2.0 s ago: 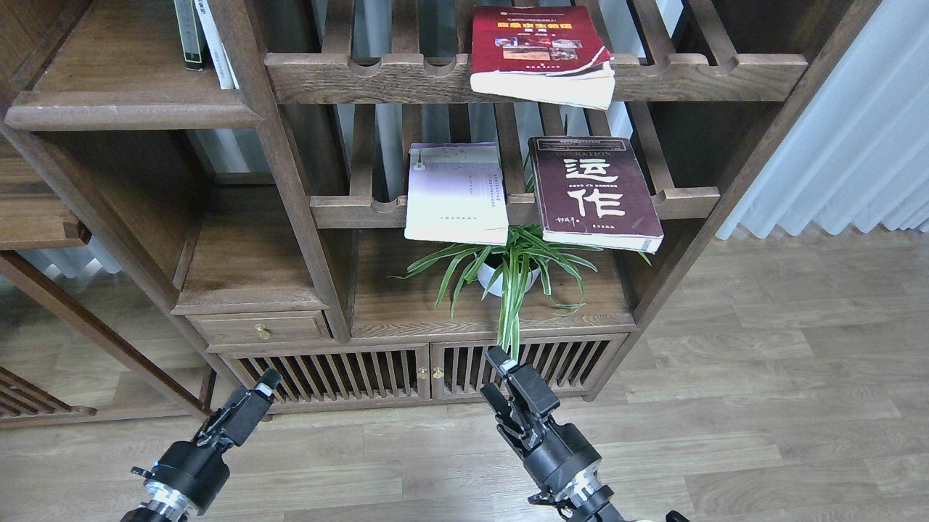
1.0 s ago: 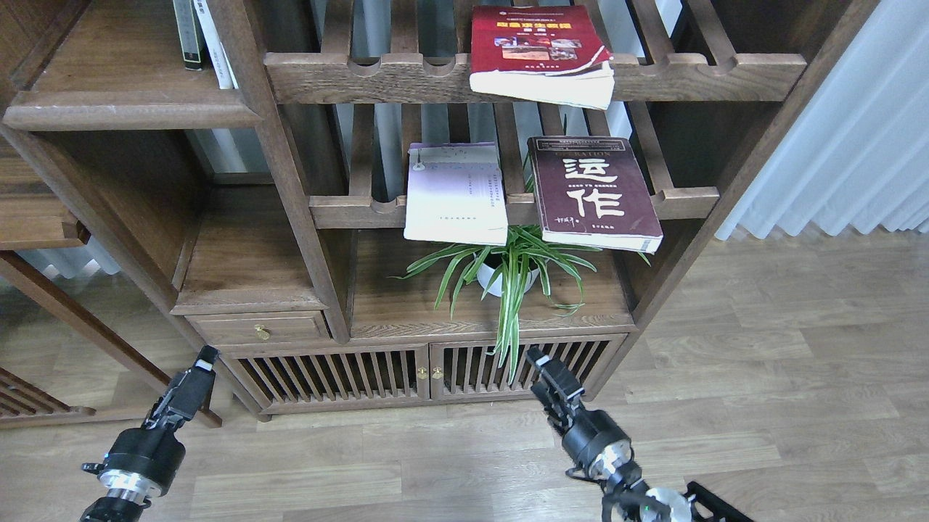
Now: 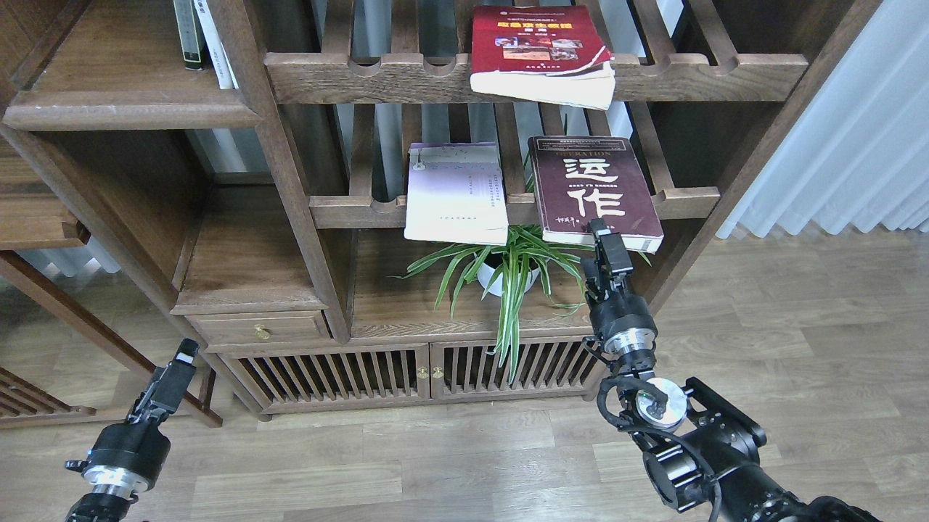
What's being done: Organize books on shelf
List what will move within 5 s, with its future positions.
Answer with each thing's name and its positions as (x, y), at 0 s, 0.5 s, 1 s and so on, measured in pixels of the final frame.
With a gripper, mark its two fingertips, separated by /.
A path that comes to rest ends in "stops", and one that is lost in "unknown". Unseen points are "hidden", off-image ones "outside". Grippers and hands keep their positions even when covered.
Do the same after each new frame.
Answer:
maroon book with large white characters: (594, 191) (594, 190) (597, 187) (602, 201) (689, 268) (600, 382) (521, 398) (486, 412) (451, 416) (415, 436) (404, 444)
robot's left gripper: (158, 335)/(219, 364) (153, 337)/(214, 366) (147, 335)/(208, 363) (120, 332)/(186, 357) (127, 349)/(189, 375) (168, 375)/(222, 406) (267, 418)/(300, 466) (269, 398)/(313, 430) (296, 449)/(339, 482) (351, 444)/(395, 475) (372, 439)/(410, 463)
robot's right gripper: (616, 238)/(560, 249) (632, 218)/(593, 221) (619, 210)/(604, 211) (613, 220)/(610, 220) (699, 308)/(696, 308) (635, 402)/(632, 403) (559, 416)/(557, 417) (508, 419)/(506, 421) (497, 423)/(494, 425) (450, 457)/(448, 459) (443, 457)/(441, 459)

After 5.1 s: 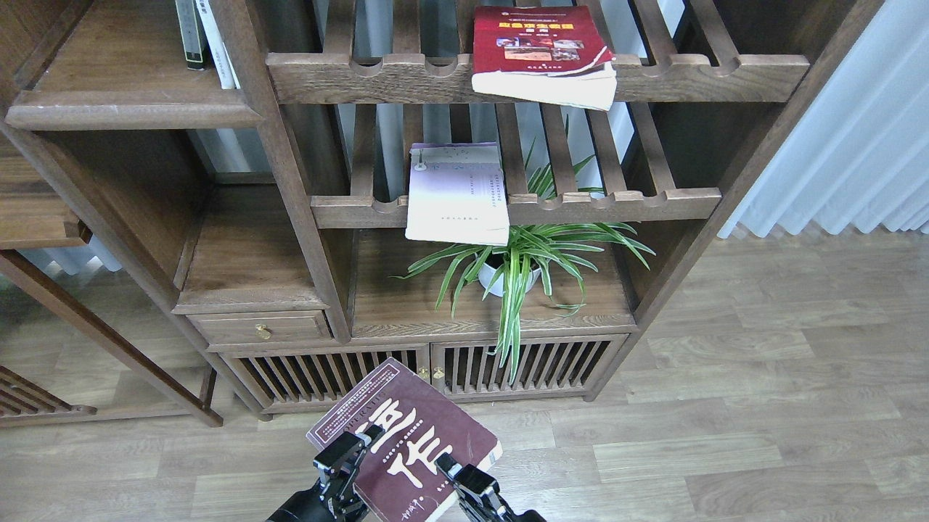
maroon book with large white characters: (404, 445) (402, 446) (387, 443) (298, 401) (131, 249) (55, 72) (27, 19) (30, 1) (71, 3) (142, 11) (181, 33)
robot's left gripper: (379, 436)/(410, 456) (390, 441)/(398, 446) (362, 441)/(364, 443) (285, 408)/(287, 410) (96, 216)/(100, 219) outside outside outside outside outside outside
robot's right gripper: (442, 459)/(440, 461) (448, 463)/(446, 465) (475, 450)/(432, 488) (486, 447)/(439, 488) (515, 450)/(469, 488) (516, 443)/(471, 480) (516, 442)/(471, 479) (515, 440)/(469, 477) (518, 435)/(471, 469) (519, 424)/(471, 455) (531, 408)/(482, 435)

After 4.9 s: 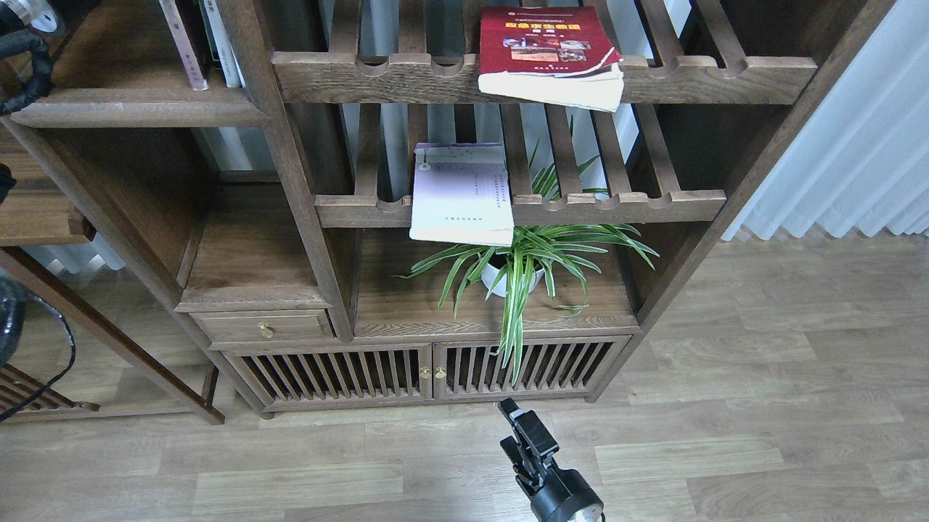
maroon book with large white characters: (186, 32) (163, 38) stops
robot's left gripper: outside outside outside/(129, 48) (209, 157)/(264, 219) (143, 329)/(197, 377) (44, 380)/(112, 418) (48, 384)/(115, 421) (45, 385)/(113, 422) (46, 384)/(113, 421) (40, 387)/(108, 423) (45, 396)/(113, 431)
robot's right gripper: (529, 411)/(480, 438) (547, 386)/(497, 409) (555, 404)/(504, 424) (574, 445)/(523, 464) (590, 323)/(538, 345) (608, 221)/(557, 259) (544, 161)/(487, 216) (507, 105)/(437, 139) (558, 84)/(488, 110) (567, 55)/(517, 71) (538, 64)/(535, 65)

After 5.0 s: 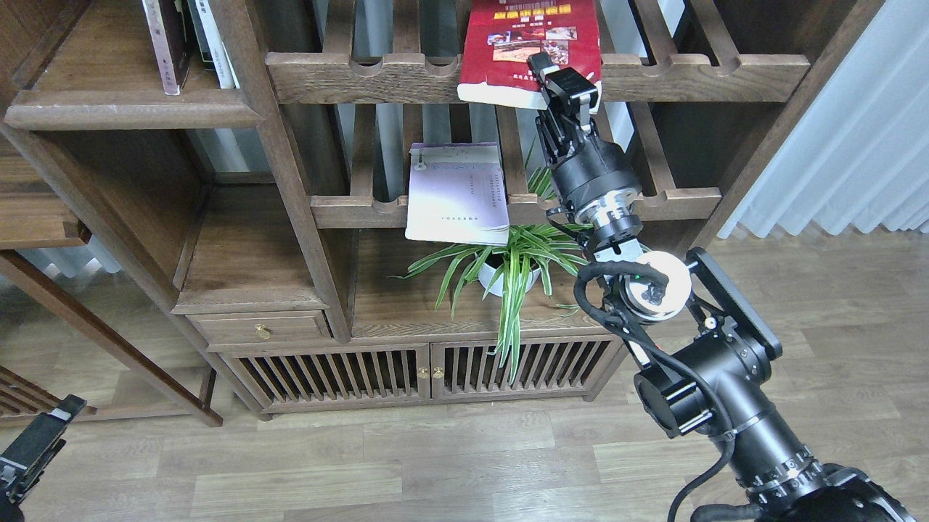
red book with yellow title: (531, 42) (594, 44) (654, 248) (580, 355) (508, 386) (479, 408) (472, 435) (406, 384) (149, 222) (55, 59) (29, 0)
robot's left gripper: (46, 396)/(114, 431) (66, 352)/(133, 385) (274, 333)/(324, 371) (389, 366)/(436, 401) (421, 399)/(467, 435) (432, 406)/(472, 440) (463, 430)/(464, 430) (436, 383)/(436, 383) (109, 180)/(110, 180) outside outside
robot's right gripper: (537, 62)/(535, 63) (621, 85)/(619, 86) (678, 270)/(676, 270) (588, 383)/(586, 384) (514, 407)/(512, 408) (491, 435)/(489, 437) (485, 445)/(475, 455) (502, 446)/(456, 500) (502, 434)/(458, 487) (503, 425)/(458, 477) (523, 396)/(476, 438)

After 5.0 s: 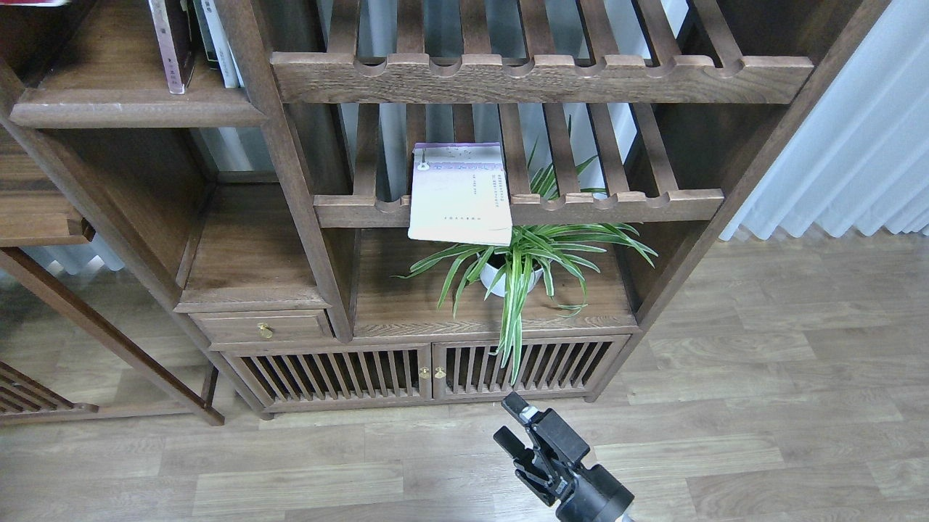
red book with yellow title: (29, 0) hidden hidden hidden (138, 35) stops
robot's left gripper: outside outside outside outside outside outside (98, 139)/(173, 194) outside/(62, 271) outside/(21, 273) outside/(20, 264) outside
robot's right gripper: (523, 395)/(476, 437) (520, 384)/(473, 425) (518, 388)/(470, 430) (518, 395)/(470, 437) (521, 396)/(473, 437) (533, 373)/(483, 409) (532, 342)/(480, 376) (497, 292)/(447, 328) (486, 246)/(442, 283) (475, 228)/(435, 258) (453, 232)/(451, 233)

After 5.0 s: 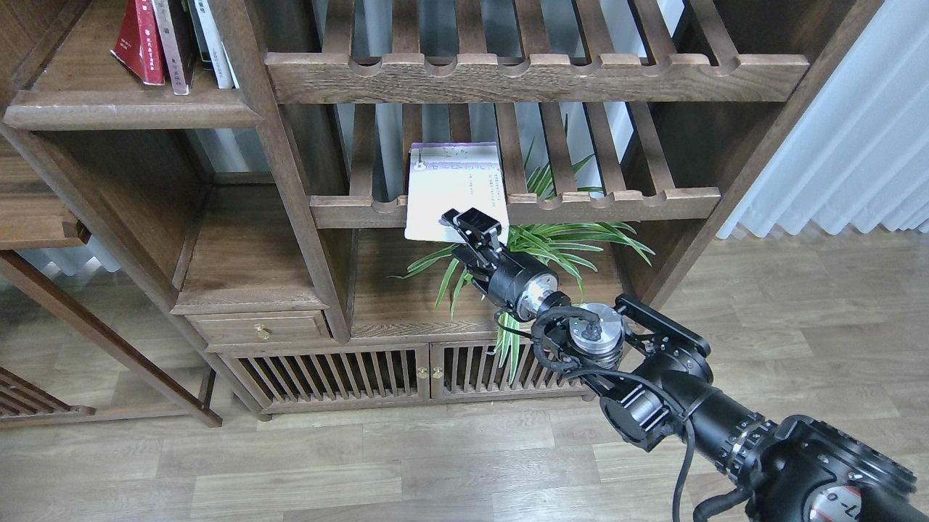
white and lavender book: (456, 193) (422, 232) (378, 284) (357, 396) (360, 416) (354, 439) (351, 447) (246, 364) (87, 135) (17, 32) (5, 4)
robot's left gripper: outside outside (112, 303)/(181, 328) (247, 374)/(293, 416) (283, 377)/(326, 419) (340, 426)/(358, 448) (338, 439)/(340, 442) (220, 342)/(221, 344) (2, 64)/(5, 67) outside outside
robot's right gripper: (454, 232)/(451, 234) (431, 212)/(429, 213) (391, 315)/(389, 318) (380, 453)/(378, 457) (383, 474)/(381, 478) (378, 493)/(377, 497) (380, 487)/(374, 502) (392, 481)/outside (399, 484)/outside (399, 483)/outside (402, 472)/outside

